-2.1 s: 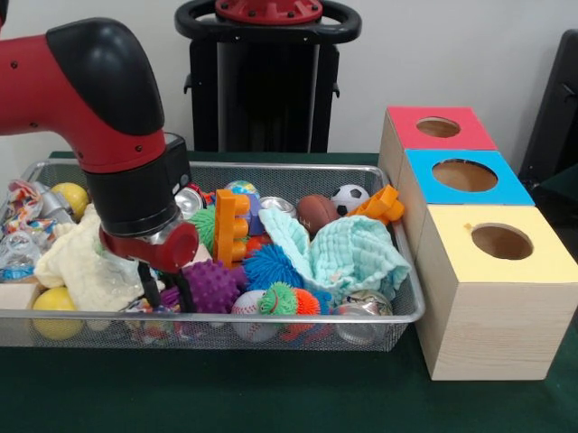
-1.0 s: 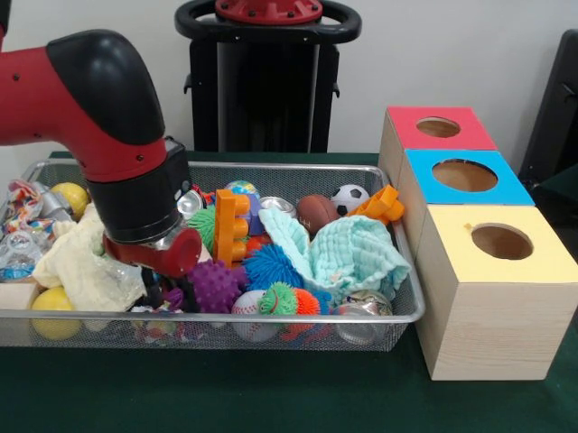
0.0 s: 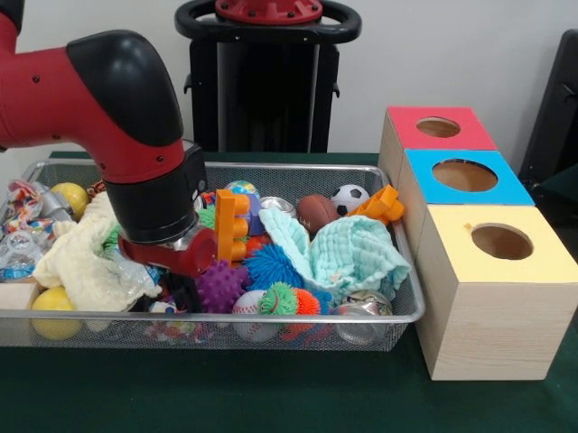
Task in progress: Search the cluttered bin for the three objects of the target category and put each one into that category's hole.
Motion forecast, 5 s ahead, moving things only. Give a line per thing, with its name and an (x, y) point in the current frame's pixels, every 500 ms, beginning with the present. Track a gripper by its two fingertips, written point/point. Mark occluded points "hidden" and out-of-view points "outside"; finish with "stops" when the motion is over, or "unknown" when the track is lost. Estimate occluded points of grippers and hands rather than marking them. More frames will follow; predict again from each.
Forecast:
purple spiky toy with eyes: (214, 290) (211, 289) (215, 285) (225, 272) (232, 264) (236, 257) (236, 251) (236, 246) (240, 246) (242, 242) (239, 236)
multicolored spotted cloth: (175, 324) (171, 323) (176, 309) (198, 273) (209, 259) (216, 246) (213, 233) (211, 227) (216, 229) (218, 238) (200, 292)
black two-finger gripper: (182, 309)/(196, 314) (177, 308)/(190, 313) (183, 295)/(196, 302) (211, 254)/(225, 259) (225, 237)/(238, 242) (232, 223)/(245, 230) (230, 211)/(243, 217) (228, 205)/(241, 212) (234, 207)/(247, 213) (239, 204)/(253, 211) (239, 197)/(252, 203)

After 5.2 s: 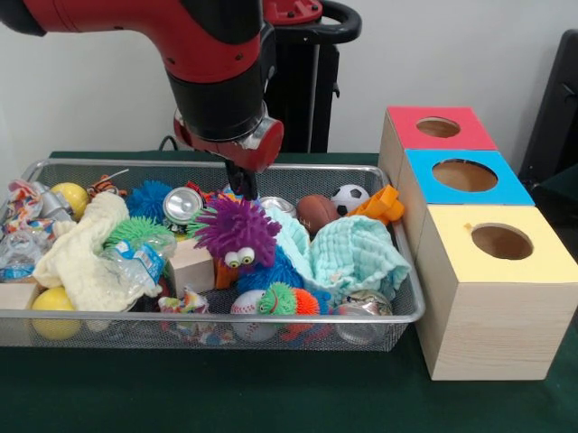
purple spiky toy with eyes: (238, 233) (249, 241) (217, 270) (198, 284) stops
black two-finger gripper: (238, 194)/(252, 199) (252, 203)/(271, 210) (253, 204)/(287, 217) (245, 210)/(287, 227) (233, 227)/(273, 244) (215, 261)/(251, 280) (221, 272)/(257, 290) (232, 271)/(271, 289) (238, 271)/(276, 289) (240, 270)/(278, 287) (241, 287)/(279, 304)

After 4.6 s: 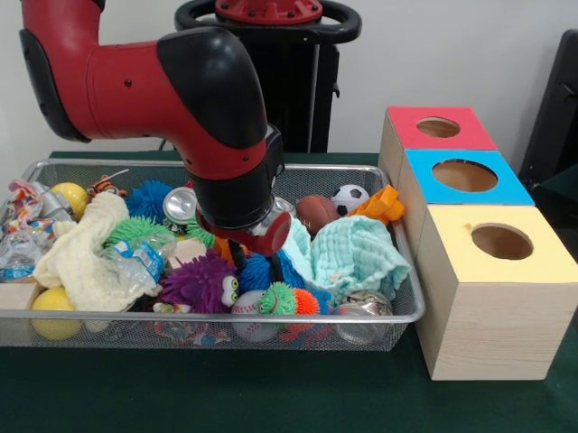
long orange toy brick: (232, 244) hidden hidden (230, 244) hidden hidden hidden (229, 241) (227, 238) (222, 240) (217, 247)
blue spiky ball: (270, 276) (272, 284) (275, 288) (277, 289) (274, 288) (273, 288) (273, 284) (270, 271) stops
black two-finger gripper: (241, 270)/(279, 287) (240, 294)/(278, 312) (244, 307)/(282, 325) (247, 307)/(285, 326) (244, 307)/(282, 326) (241, 306)/(279, 325) (240, 299)/(278, 318) (240, 262)/(277, 281) (237, 225)/(274, 246) (221, 235)/(256, 257) (188, 261)/(222, 282)

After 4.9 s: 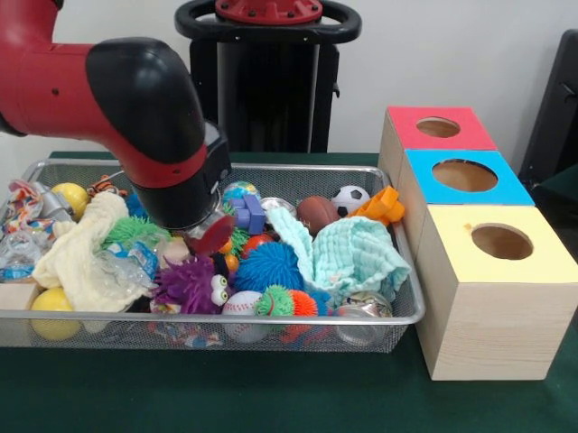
long orange toy brick: (218, 246) (214, 248) (225, 244) (240, 244) (241, 242) (242, 241) (242, 241) (246, 242) stops
black two-finger gripper: (190, 261)/(224, 282) (182, 260)/(216, 281) (199, 257)/(232, 280) (223, 240)/(258, 262) (212, 227)/(247, 251) (176, 242)/(210, 264) (181, 256)/(214, 277) (190, 262)/(224, 283) (193, 267)/(226, 288) (189, 268)/(222, 289) (186, 271)/(219, 292)

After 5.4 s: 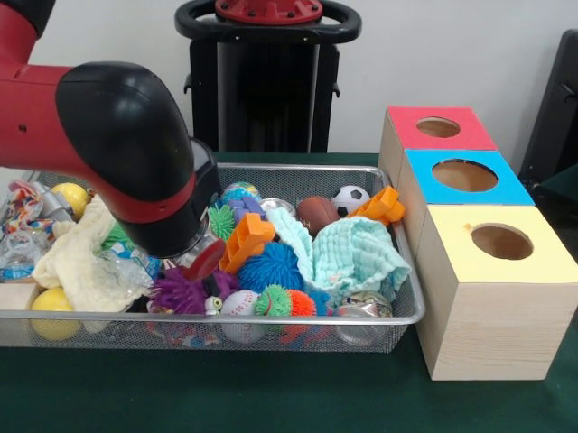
purple spiky toy with eyes: (192, 296) (191, 304) (191, 305) (191, 305) (192, 304) (196, 300) (198, 294) (198, 283) (200, 269) (218, 260) (234, 242)
black two-finger gripper: (182, 278)/(215, 299) (180, 300)/(210, 321) (180, 303)/(210, 324) (186, 306)/(209, 323) (193, 307)/(211, 320) (200, 303)/(216, 315) (202, 293)/(218, 305) (200, 277)/(216, 290) (198, 257)/(214, 269) (216, 241)/(232, 254) (231, 219)/(247, 231)

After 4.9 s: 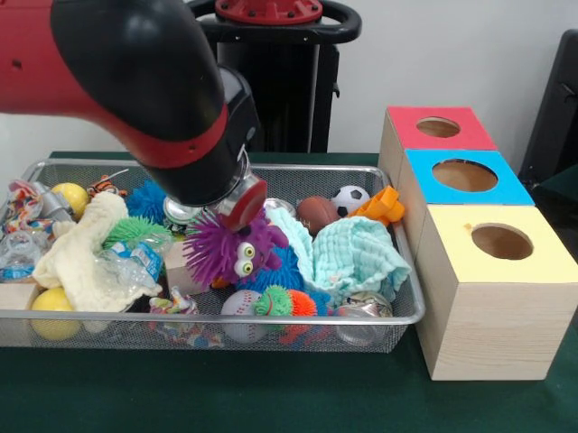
purple spiky toy with eyes: (234, 247) (237, 222) (214, 191) (194, 166) (197, 156) (208, 149) (220, 147) (235, 147) (235, 148) (239, 149) (240, 148)
black two-finger gripper: (231, 224)/(247, 235) (232, 200)/(247, 212) (205, 170)/(220, 182) (186, 145)/(201, 156) (187, 134)/(202, 145) (199, 127)/(214, 138) (213, 127)/(228, 138) (226, 126)/(241, 137) (227, 127)/(243, 138) (233, 127)/(248, 138) (234, 126)/(249, 137)

